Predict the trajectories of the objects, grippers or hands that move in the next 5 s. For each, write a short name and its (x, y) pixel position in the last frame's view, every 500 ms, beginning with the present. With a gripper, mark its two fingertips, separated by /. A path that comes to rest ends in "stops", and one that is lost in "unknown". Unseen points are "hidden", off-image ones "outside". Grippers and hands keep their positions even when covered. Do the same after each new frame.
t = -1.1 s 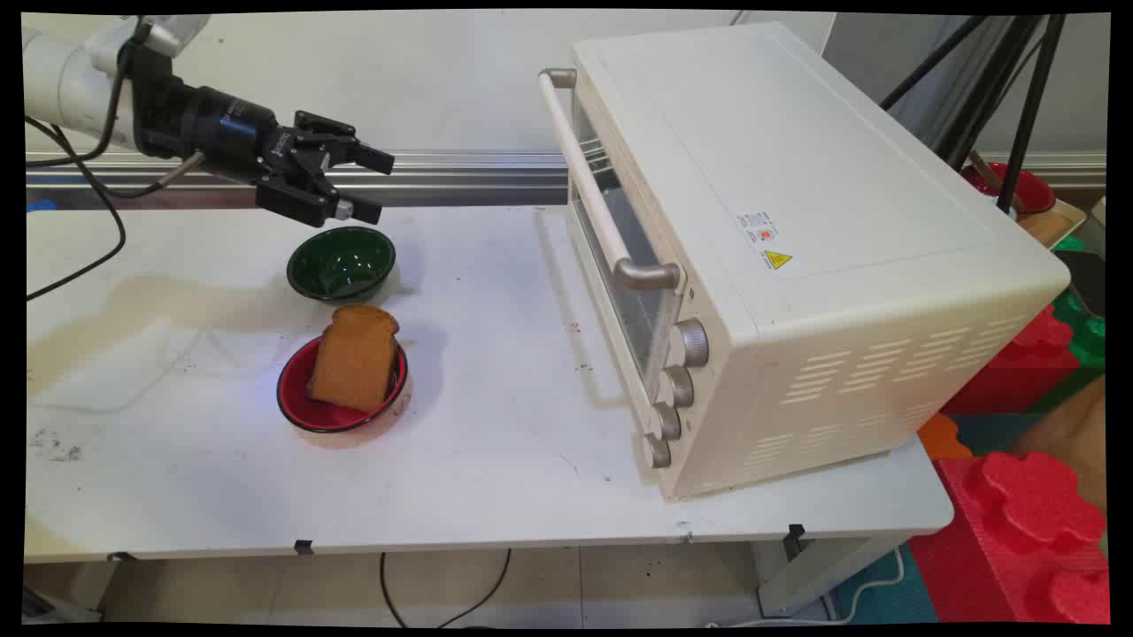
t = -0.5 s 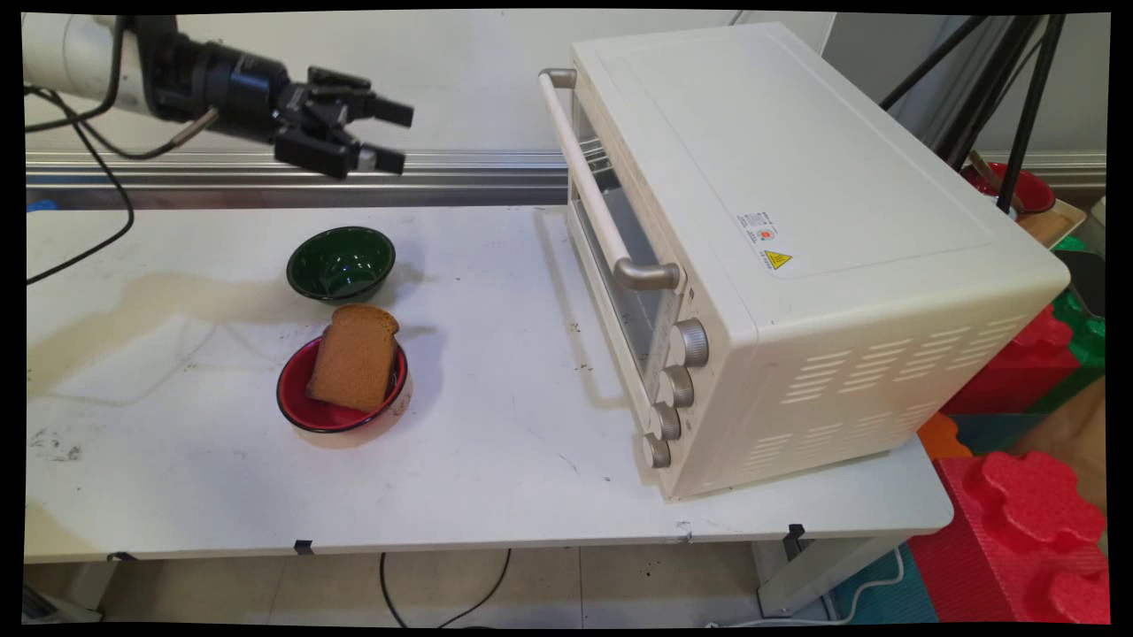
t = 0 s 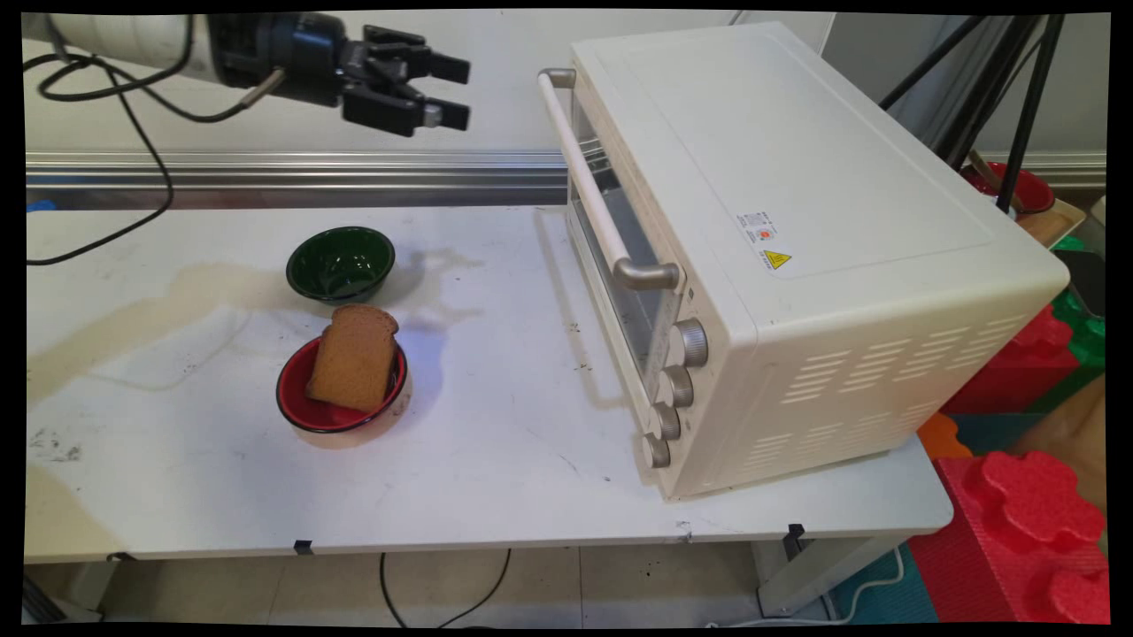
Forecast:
toaster oven glass door: (614, 237) (614, 237) (614, 237) (614, 237) (613, 237) (606, 238) (590, 244) (574, 249) (555, 259) (539, 271) (524, 283)
black robot gripper: (469, 73)/(469, 117) (505, 82)/(505, 119) (537, 97)/(535, 121) (568, 113)/(564, 125) (580, 132)/(577, 141) (579, 143)/(574, 151) (562, 156)/(557, 165) (532, 172)/(527, 180) (497, 200)/(492, 209) (471, 231)/(465, 240) (447, 260)/(442, 269)

